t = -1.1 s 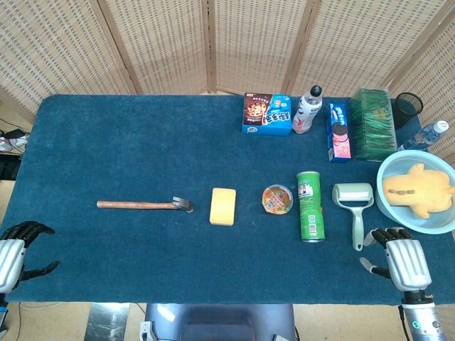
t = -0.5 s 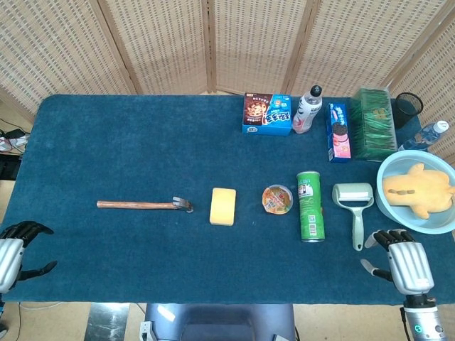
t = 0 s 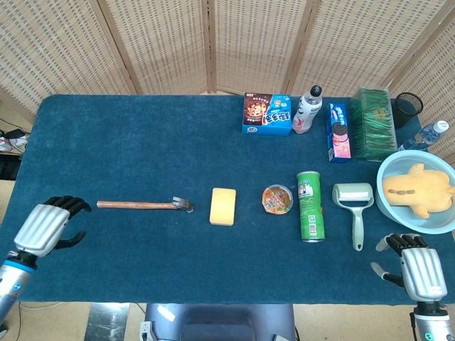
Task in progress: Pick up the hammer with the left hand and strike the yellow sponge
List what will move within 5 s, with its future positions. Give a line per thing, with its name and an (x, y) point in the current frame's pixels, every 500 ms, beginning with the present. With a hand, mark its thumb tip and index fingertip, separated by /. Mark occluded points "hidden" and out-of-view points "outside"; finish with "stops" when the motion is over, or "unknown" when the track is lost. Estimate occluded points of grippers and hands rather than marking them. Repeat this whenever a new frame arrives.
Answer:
wooden-handled claw hammer: (145, 205) (145, 205) (145, 205) (145, 205) (145, 206) (144, 206) (141, 200) (139, 199) (141, 197) (167, 195) (174, 197)
left robot hand: (85, 232)/(91, 210) (118, 222)/(127, 198) (141, 214)/(150, 195) (146, 214)/(154, 199) (145, 216)/(153, 204) (146, 217)/(154, 205) (143, 213)/(155, 198) (143, 213)/(154, 197) (144, 212)/(154, 195) (164, 213)/(176, 195) (172, 213)/(184, 197)
right robot hand: (371, 264)/(377, 249) (378, 263)/(384, 249) (386, 263)/(392, 250) (389, 264)/(397, 250) (393, 265)/(401, 252) (397, 266)/(405, 254) (397, 266)/(406, 254) (397, 267)/(405, 254) (397, 267)/(406, 254) (402, 269)/(411, 256) (407, 270)/(417, 258)

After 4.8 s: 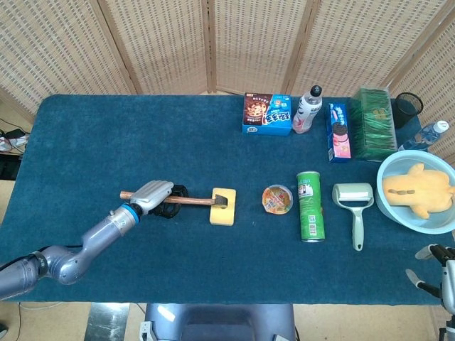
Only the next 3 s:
wooden-handled claw hammer: (173, 200) (176, 194) (170, 193) (167, 197) (169, 201) (158, 199) (141, 195)
left robot hand: (171, 215)/(183, 198) (174, 210)/(185, 194) (166, 210)/(178, 193) (166, 214)/(176, 196) (170, 216)/(178, 200) (158, 214)/(167, 198) (138, 210)/(146, 193)

